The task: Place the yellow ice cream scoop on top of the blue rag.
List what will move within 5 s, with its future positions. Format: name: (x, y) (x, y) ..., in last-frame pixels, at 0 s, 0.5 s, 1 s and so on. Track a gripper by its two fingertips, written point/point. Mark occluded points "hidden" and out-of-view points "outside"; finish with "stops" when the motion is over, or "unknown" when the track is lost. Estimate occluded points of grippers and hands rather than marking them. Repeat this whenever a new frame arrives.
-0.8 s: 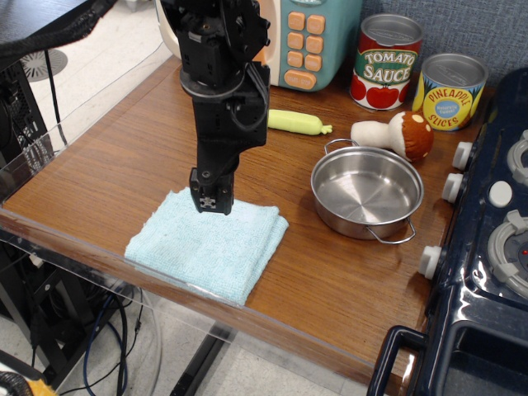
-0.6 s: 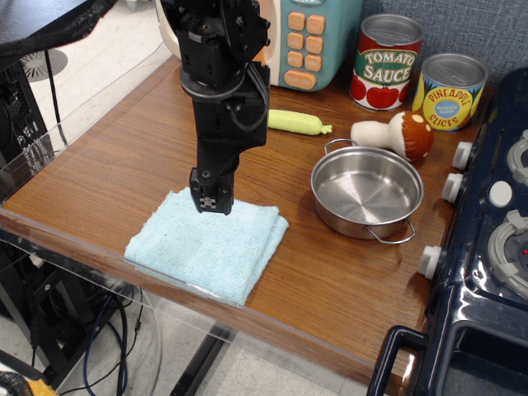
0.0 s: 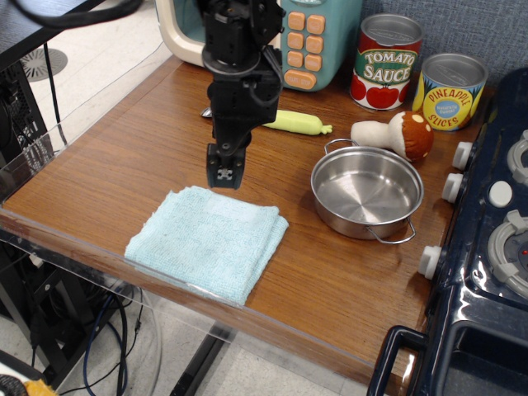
yellow ice cream scoop: (270, 119) (270, 119) (270, 119) (269, 120) (265, 124) (251, 121) (202, 120) (143, 162) (135, 205) (137, 223) (138, 226)
black robot gripper: (224, 187)/(229, 167) (261, 157)/(264, 138) (281, 148)/(281, 124) (297, 139)/(294, 116) (296, 137)/(292, 121) (282, 132)/(279, 117) (228, 133)/(230, 117) (158, 185)/(169, 164) (142, 236)/(159, 213) (140, 251)/(161, 225) (140, 242)/(161, 210)

